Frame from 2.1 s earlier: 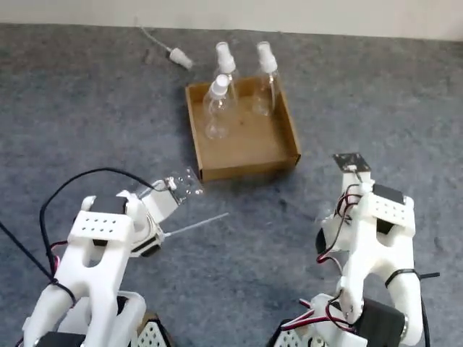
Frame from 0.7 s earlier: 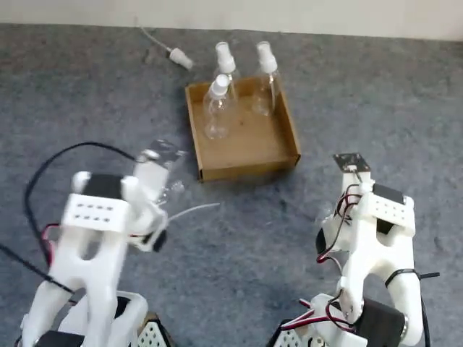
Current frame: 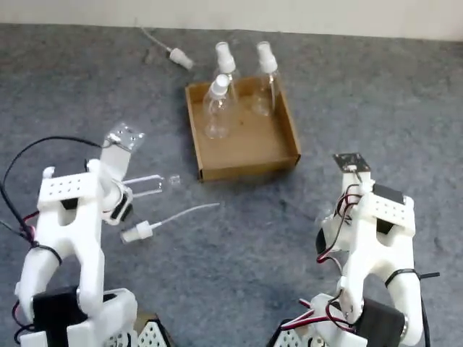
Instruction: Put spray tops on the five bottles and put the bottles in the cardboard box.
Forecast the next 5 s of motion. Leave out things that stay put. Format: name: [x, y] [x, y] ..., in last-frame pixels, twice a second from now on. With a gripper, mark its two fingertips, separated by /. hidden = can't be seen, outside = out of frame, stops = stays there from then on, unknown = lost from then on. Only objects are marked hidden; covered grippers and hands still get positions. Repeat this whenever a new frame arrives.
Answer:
white spray top with tube: [161, 223] [161, 223] [145, 215] [98, 223] [43, 236] [33, 236] [43, 228] [46, 227] [46, 226] [43, 229] [42, 230]
clear plastic bottle: [333, 226] [333, 226] [333, 226] [332, 226] [330, 226] [325, 225] [321, 224] [318, 223] stops
clear plastic bottle: [137, 188] [142, 205] [135, 192] [129, 193] [122, 196] stops
left gripper: [98, 210]/[124, 220] [119, 223]/[148, 228] [115, 224]/[142, 233] [78, 238]/[102, 245] [34, 256]/[55, 260] [27, 241]/[46, 243] [33, 232]/[51, 233] [35, 233]/[54, 244] [41, 233]/[62, 247] [25, 225]/[50, 229] [11, 232]/[34, 247]
right gripper: [319, 235]/[350, 240] [319, 235]/[350, 240] [319, 235]/[350, 240] [318, 235]/[349, 240] [317, 235]/[348, 239] [311, 234]/[342, 237] [307, 234]/[339, 235] [304, 233]/[335, 233] stops

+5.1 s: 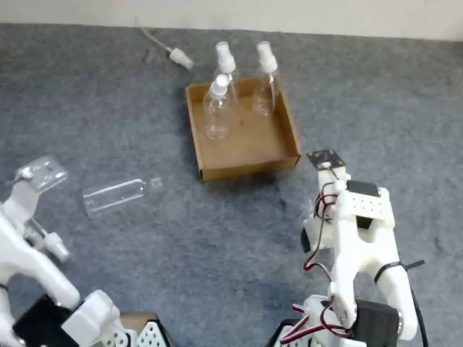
white spray top with tube: [42, 230] [41, 218] [46, 213] [46, 212] [46, 211] [46, 211] [46, 211] [46, 211] [40, 225] hidden hidden
left gripper: [9, 235]/[30, 253] [38, 231]/[60, 251] [54, 216]/[77, 239] [51, 216]/[74, 237] [49, 215]/[71, 235] [42, 214]/[64, 233] [28, 211]/[52, 230] [18, 209]/[46, 214] [21, 223]/[40, 226] [0, 245]/[14, 245] outside

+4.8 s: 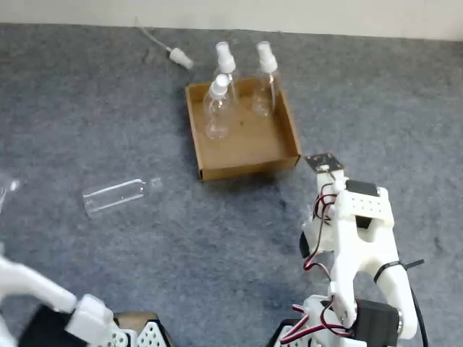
clear plastic bottle: [317, 226] [317, 226] [319, 229] [321, 234] [328, 240] [338, 243] [345, 246] [338, 244] [334, 240] [329, 236] [329, 236]
left gripper: outside outside outside [56, 236]/[81, 242] [85, 228]/[109, 239] [88, 240]/[110, 247] [88, 240]/[110, 247] [88, 240]/[110, 247] [88, 240]/[110, 247] [88, 240]/[110, 247] [89, 232]/[113, 243]
right gripper: [302, 237]/[333, 237] [302, 237]/[333, 237] [302, 239]/[335, 240] [302, 246]/[337, 245] [310, 241]/[345, 244] [320, 245]/[354, 249] [327, 248]/[361, 254] [321, 246]/[355, 250] [318, 245]/[351, 248] [314, 244]/[347, 247] [314, 244]/[347, 247]

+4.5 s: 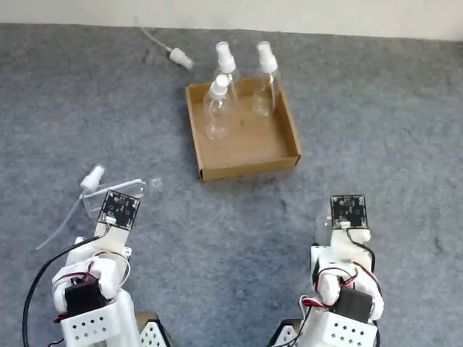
white spray top with tube: [78, 200] [78, 200] [78, 200] [78, 200] [78, 200] [77, 200] [77, 200] [78, 200] [63, 182] hidden hidden
clear plastic bottle: [329, 236] [329, 236] [329, 236] [329, 236] [329, 236] [329, 236] [329, 236] [329, 236] [333, 222] [343, 222] [357, 219]
left gripper: [88, 240]/[110, 247] [89, 232]/[113, 243] [90, 225]/[115, 238] [70, 212]/[98, 228] [58, 180]/[88, 197] [73, 174]/[99, 190] [82, 177]/[103, 191] [89, 180]/[105, 191] [73, 163]/[88, 172] [68, 154]/[83, 161] [88, 165]/[104, 173]
right gripper: [314, 244]/[347, 247] [314, 244]/[347, 247] [314, 244]/[347, 247] [314, 244]/[347, 247] [314, 244]/[347, 247] [314, 244]/[347, 247] [314, 244]/[347, 247] [314, 244]/[347, 247] [318, 229]/[351, 231] [327, 227]/[360, 230] [341, 225]/[372, 229]

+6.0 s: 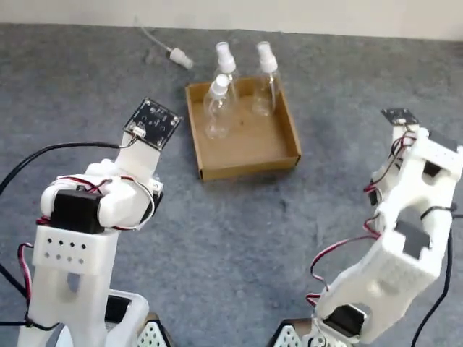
white spray top with tube: hidden hidden [116, 146] [132, 111] [182, 124] [172, 99] [190, 119] [207, 140] [217, 172] [237, 134] [241, 101]
clear plastic bottle: [385, 189] [338, 179] [291, 168] [220, 210] [221, 213] [229, 207] [229, 205] [229, 204] [230, 208] [243, 187] [255, 171]
left gripper: [139, 195]/[155, 203] [119, 154]/[140, 158] [98, 114]/[126, 112] [103, 81]/[135, 77] [161, 93]/[188, 88] [151, 64]/[180, 61] [171, 89]/[198, 88] [190, 114]/[216, 115] [201, 148]/[227, 153] [198, 161]/[222, 172] [178, 160]/[202, 170]
right gripper: [372, 200]/[398, 204] [323, 186]/[352, 184] [275, 172]/[307, 165] [196, 214]/[231, 194] [198, 218]/[229, 190] [207, 212]/[238, 185] [207, 211]/[239, 186] [207, 209]/[240, 186] [209, 214]/[241, 191] [221, 189]/[256, 171] [231, 169]/[269, 152]

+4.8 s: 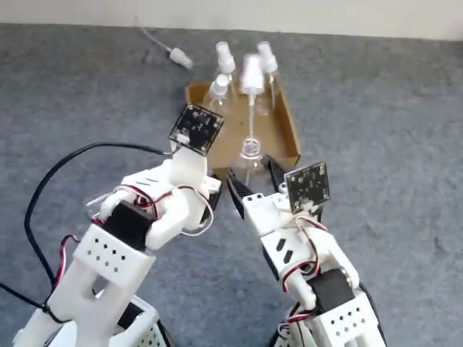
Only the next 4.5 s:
white spray top with tube: [251, 101] [225, 101] [239, 124] [254, 146] [239, 137] [218, 120] [216, 95] [206, 102] [213, 116] [253, 97]
clear plastic bottle: [252, 171] [258, 172] [260, 174] [262, 177] [245, 163] [223, 146] [220, 123] [210, 130] [214, 141] [249, 119]
left gripper: [193, 166]/[217, 179] [154, 152]/[180, 156] [169, 151]/[193, 156] [184, 149]/[206, 157] [186, 153]/[207, 162] [184, 159]/[204, 168] [194, 163]/[213, 174] [198, 175]/[218, 187] [199, 176]/[219, 188] [186, 166]/[203, 172]
right gripper: [229, 170]/[266, 155] [234, 168]/[273, 147] [236, 171]/[275, 153] [238, 175]/[276, 159] [221, 165]/[258, 149] [200, 151]/[236, 135] [200, 129]/[237, 114] [188, 136]/[225, 120] [193, 147]/[229, 132] [231, 119]/[267, 108]

